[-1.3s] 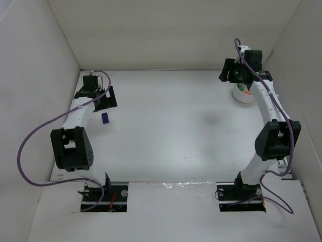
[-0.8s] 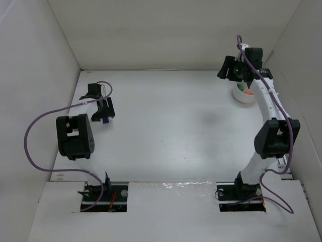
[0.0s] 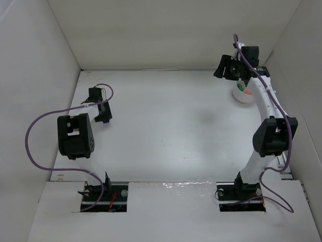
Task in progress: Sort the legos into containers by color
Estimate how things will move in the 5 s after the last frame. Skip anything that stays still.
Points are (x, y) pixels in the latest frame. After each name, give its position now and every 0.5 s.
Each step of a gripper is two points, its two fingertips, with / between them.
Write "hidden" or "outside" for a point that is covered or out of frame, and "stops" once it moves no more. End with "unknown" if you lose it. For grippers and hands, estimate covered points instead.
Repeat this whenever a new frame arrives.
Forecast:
dark blue lego brick: (106, 118) (118, 117) (143, 108) (149, 108) (152, 105) (154, 104) (184, 91) (245, 68) (255, 78) (254, 80) hidden
robot's left gripper: (104, 120)/(109, 119) (117, 120)/(121, 120) (140, 109)/(143, 112) (146, 109)/(149, 113) (149, 106)/(152, 110) (149, 105)/(152, 109) (143, 100)/(155, 113) (137, 94)/(151, 103) (136, 98)/(150, 106) stops
robot's right gripper: (215, 74)/(224, 76) (204, 77)/(212, 80) (169, 92)/(175, 94) (158, 98)/(164, 101) (151, 103)/(157, 105) (152, 106)/(153, 107) (182, 86)/(184, 86) (247, 67)/(249, 68) (257, 79)/(259, 79) (255, 79)/(257, 80) (249, 78)/(256, 80)

